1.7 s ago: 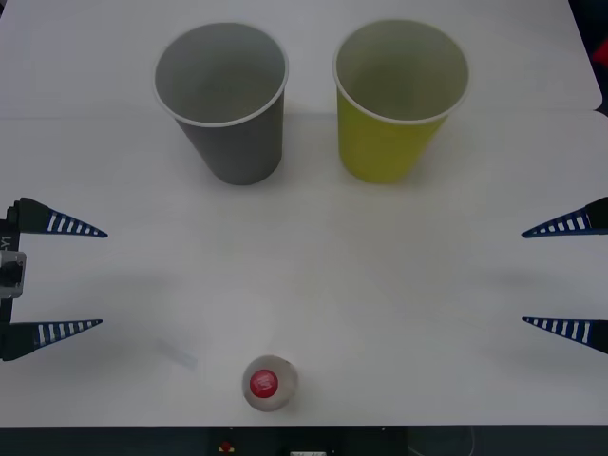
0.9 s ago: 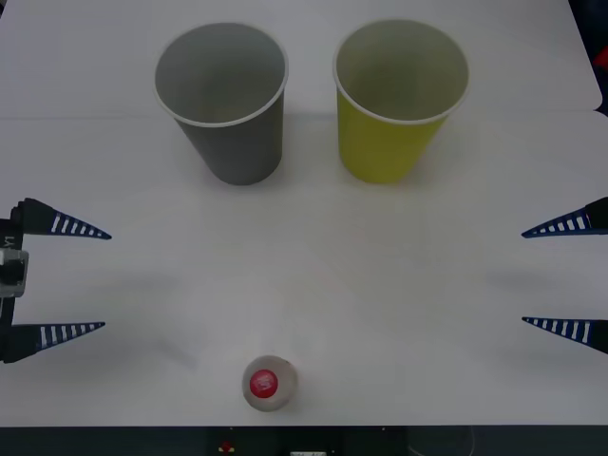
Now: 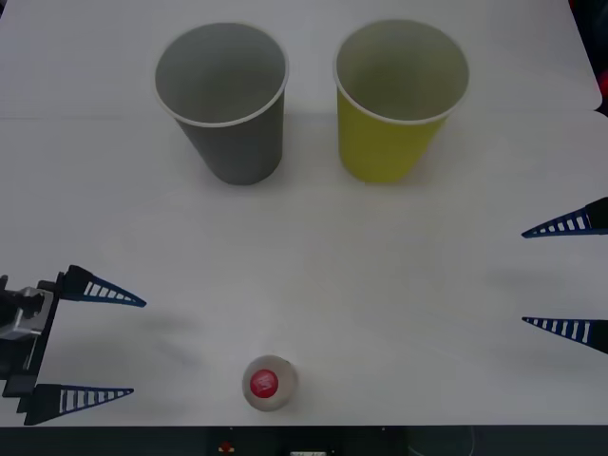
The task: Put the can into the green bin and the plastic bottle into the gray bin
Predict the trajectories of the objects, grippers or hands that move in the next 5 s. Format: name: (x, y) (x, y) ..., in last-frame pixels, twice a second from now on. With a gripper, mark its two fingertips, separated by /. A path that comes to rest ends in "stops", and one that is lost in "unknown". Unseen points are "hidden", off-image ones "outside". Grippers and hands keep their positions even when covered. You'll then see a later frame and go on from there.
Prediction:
plastic bottle with red cap: (270, 383) (270, 383) (270, 383) (270, 383) (270, 383) (270, 383) (270, 377) (267, 369) (256, 354) (237, 329) (220, 282)
robot's left gripper: (132, 386)/(145, 305) (141, 394)/(158, 315) (176, 409)/(192, 330) (215, 416)/(230, 336) (253, 407)/(264, 331) (278, 415)/(289, 339) (284, 406)/(292, 340) (284, 382)/(286, 366) (273, 366)/(275, 350) (250, 344)/(251, 330) (237, 297)/(234, 284)

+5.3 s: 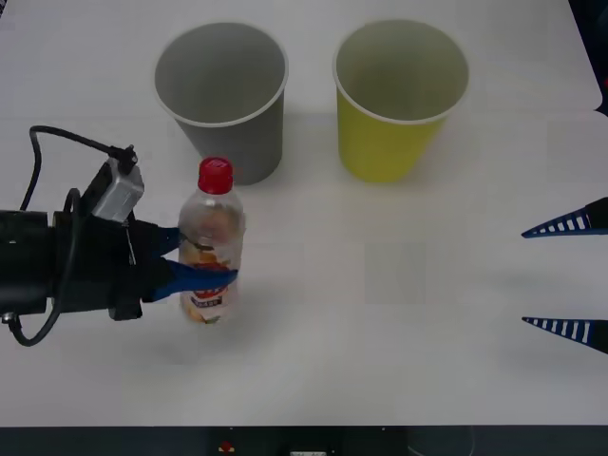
plastic bottle with red cap: (211, 247) (186, 160) (154, 87) (142, 36) (167, 24) (198, 20) (219, 44) (241, 110) stops
robot's left gripper: (232, 263)/(227, 251) (213, 181)/(204, 172) (168, 105)/(159, 96) (164, 45)/(155, 39) (186, 21)/(176, 17) (220, 26)/(210, 22) (232, 30)/(210, 18) (238, 43)/(194, 11) (218, 48)/(179, 15) (197, 122)/(164, 71) (139, 206)/(123, 136)

